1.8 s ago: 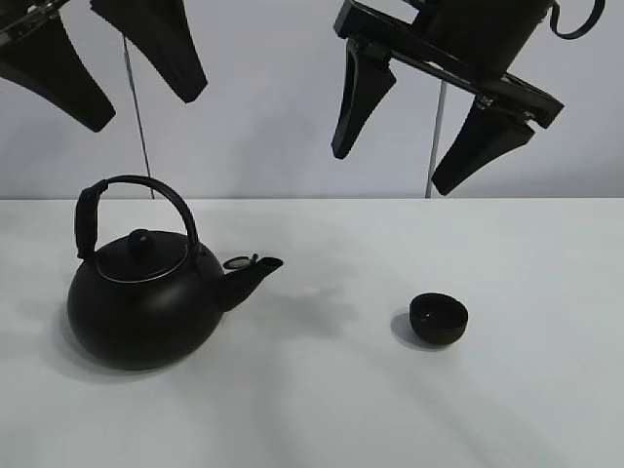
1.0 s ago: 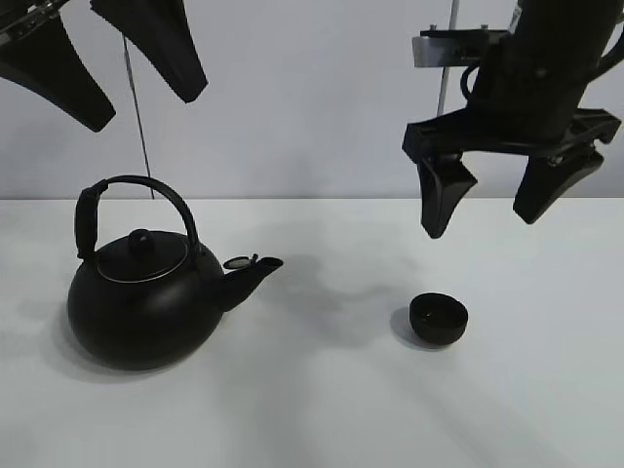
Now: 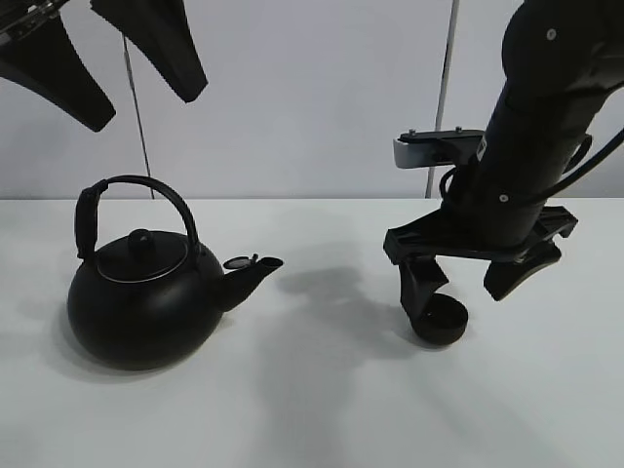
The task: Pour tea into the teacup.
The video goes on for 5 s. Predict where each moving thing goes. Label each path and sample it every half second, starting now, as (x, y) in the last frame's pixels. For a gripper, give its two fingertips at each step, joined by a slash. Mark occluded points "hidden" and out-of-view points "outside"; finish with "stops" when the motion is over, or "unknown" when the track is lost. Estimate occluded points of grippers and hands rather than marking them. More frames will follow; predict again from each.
small black teacup: (439, 319) (439, 319) (439, 319) (439, 319) (439, 319) (439, 319) (441, 318) (426, 309) (398, 297) (376, 303) (361, 315)
right gripper: (412, 318)/(493, 297) (407, 325)/(485, 307) (408, 327)/(485, 310) (407, 328)/(485, 312) (407, 328)/(485, 313) (408, 336)/(483, 323) (415, 340)/(478, 329) (400, 329)/(457, 318) (370, 318)/(429, 305) (351, 324)/(407, 310) (337, 337)/(392, 321)

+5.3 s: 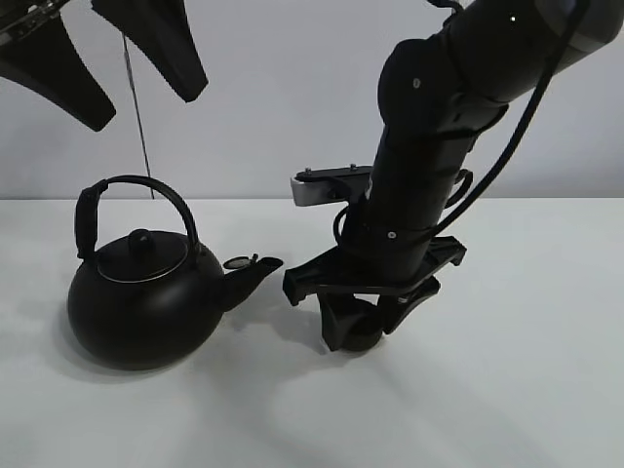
left gripper: (104, 124)/(196, 95) (104, 124)/(196, 95) (104, 124)/(196, 95) (104, 124)/(196, 95) (104, 124)/(196, 95) (104, 124)/(196, 95) (105, 122)/(197, 93) (83, 87)/(168, 66) (15, 36)/(68, 30) (44, 107)/(66, 97) (62, 156)/(86, 143)
right gripper: (331, 348)/(386, 331) (329, 353)/(389, 334) (328, 339)/(403, 318) (350, 247)/(443, 240) (399, 188)/(502, 205) (397, 175)/(501, 201) (397, 175)/(501, 201) (395, 171)/(499, 198) (386, 144)/(483, 172) (376, 109)/(468, 141) (374, 97)/(464, 130)

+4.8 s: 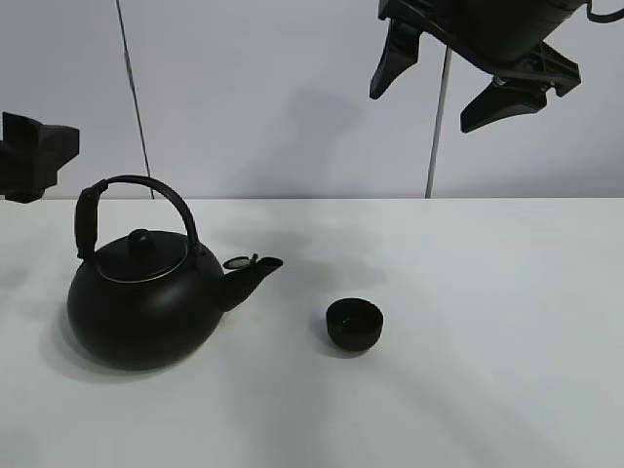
black teapot: (153, 288) (153, 288) (153, 288) (153, 288) (153, 288) (153, 288) (153, 288) (152, 289) (161, 278) (200, 228) (215, 228)
left gripper: (54, 154)/(78, 141) (80, 174)/(93, 159) (119, 234)/(93, 215) (123, 227)/(98, 212) (132, 225)/(103, 213) (138, 217)/(109, 206) (141, 221)/(111, 209) (124, 217)/(113, 212) (136, 203)/(125, 197) (180, 152)/(169, 146) (203, 154)/(193, 148)

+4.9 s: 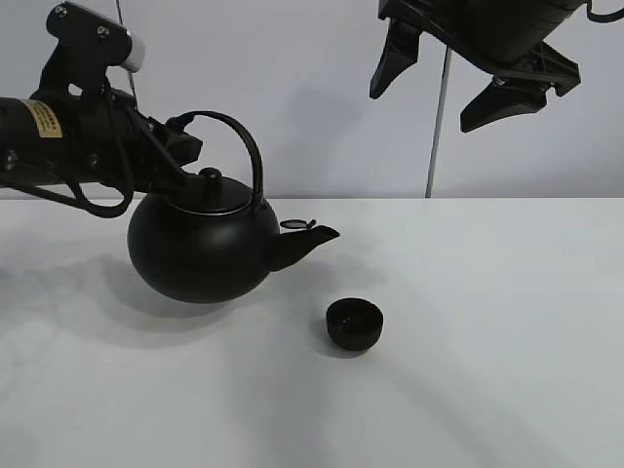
black teapot: (212, 225) (229, 240) (235, 244) (240, 248) stops
left gripper: (200, 151)/(189, 145) (221, 167)/(210, 160) (230, 170)/(219, 162) (238, 172)/(227, 164) (241, 172)/(230, 164) (241, 172)/(230, 164) (241, 171)/(231, 164) (243, 171)/(233, 163) (246, 170)/(235, 162) (248, 170)/(237, 163) (251, 172)/(241, 164)

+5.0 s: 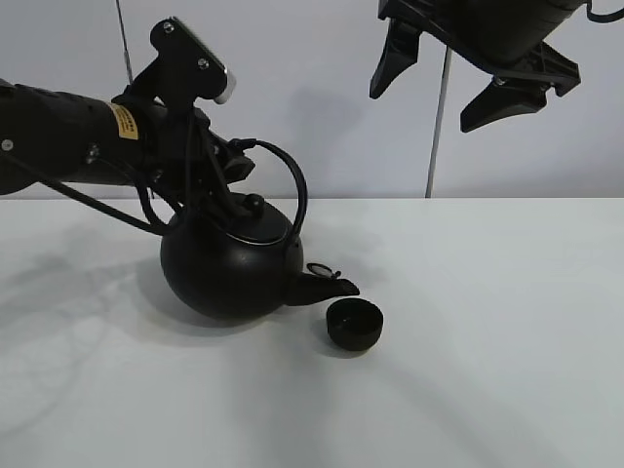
black teapot: (243, 248) (243, 248) (241, 248) (240, 249) (241, 246) (232, 244) (206, 248) (186, 255) (182, 270) (175, 292) (174, 300)
left gripper: (252, 172)/(241, 164) (252, 172)/(241, 164) (252, 172)/(241, 164) (252, 172)/(241, 164) (249, 170)/(238, 162) (228, 169)/(217, 161) (190, 173)/(179, 166) (159, 179)/(148, 174) (154, 194)/(143, 188) (149, 215)/(138, 208) (158, 213)/(135, 203)

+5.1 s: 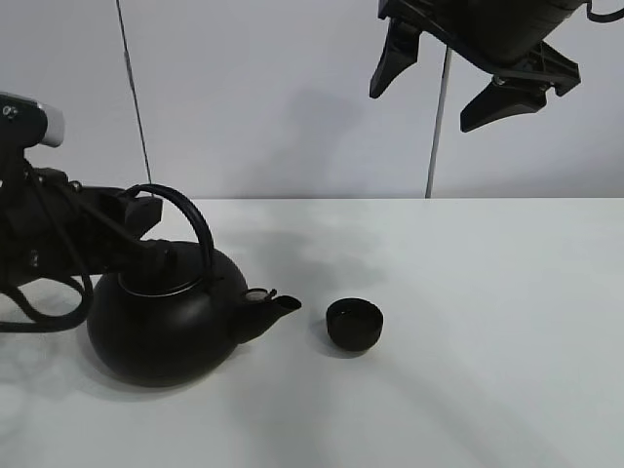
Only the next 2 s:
left gripper: (161, 212)/(135, 200) (127, 221)/(101, 213) (123, 166)/(86, 116) (119, 111)/(150, 65) (117, 79)/(220, 52)

